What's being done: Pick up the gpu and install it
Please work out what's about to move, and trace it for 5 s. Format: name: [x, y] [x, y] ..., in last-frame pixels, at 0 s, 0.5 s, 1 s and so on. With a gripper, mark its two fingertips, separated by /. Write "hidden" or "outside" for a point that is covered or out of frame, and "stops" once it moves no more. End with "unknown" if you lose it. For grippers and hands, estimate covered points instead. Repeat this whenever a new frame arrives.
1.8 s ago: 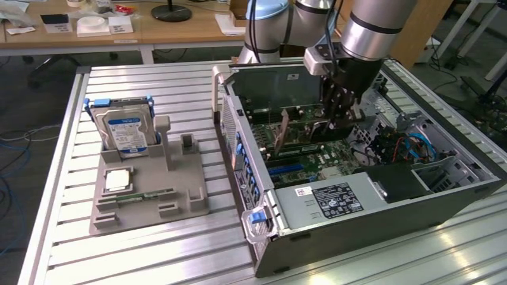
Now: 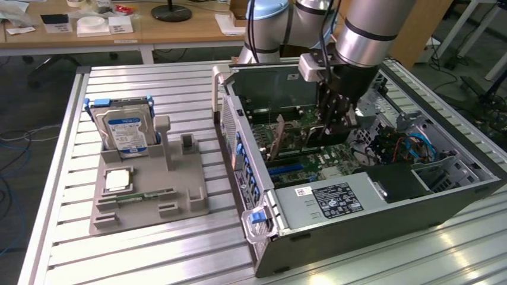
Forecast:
graphics card: [312, 136] [311, 138] [310, 139] [309, 141] [308, 142] [306, 144] [305, 145] [304, 146] stops
gripper: [320, 131]/[323, 137] [319, 133]/[322, 139] [317, 134]/[320, 140] [316, 136]/[320, 142] [315, 136]/[318, 142] [314, 138]/[317, 144] [312, 140]/[315, 146] [312, 140]/[315, 146] stops

